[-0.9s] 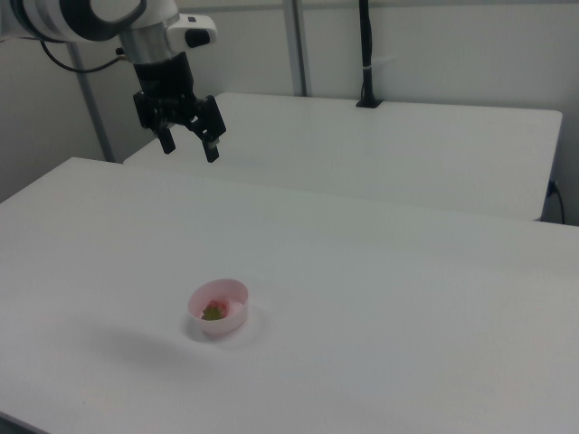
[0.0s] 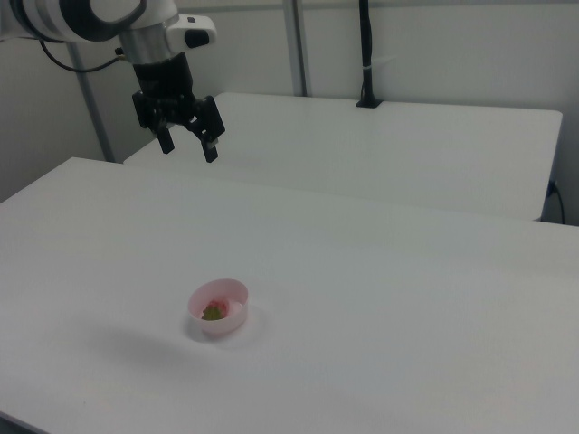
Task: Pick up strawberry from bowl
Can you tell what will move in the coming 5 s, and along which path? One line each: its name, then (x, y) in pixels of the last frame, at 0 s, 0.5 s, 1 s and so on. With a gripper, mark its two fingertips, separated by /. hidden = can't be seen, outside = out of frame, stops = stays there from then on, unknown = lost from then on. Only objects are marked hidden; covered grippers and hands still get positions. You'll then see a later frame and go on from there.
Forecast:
red strawberry with green leaves: (215, 312) (215, 312) (215, 312) (215, 312) (215, 312) (220, 310) (233, 305) (246, 300) (267, 325) (289, 358) (308, 384)
black robot gripper: (168, 152)/(210, 161) (176, 171)/(229, 174) (196, 233)/(234, 244) (208, 276)/(234, 291) (207, 293)/(228, 305) (211, 302)/(229, 313) (225, 300)/(242, 312) (238, 298)/(256, 311) (242, 294)/(269, 308) (244, 290)/(282, 305) (245, 287)/(293, 302)

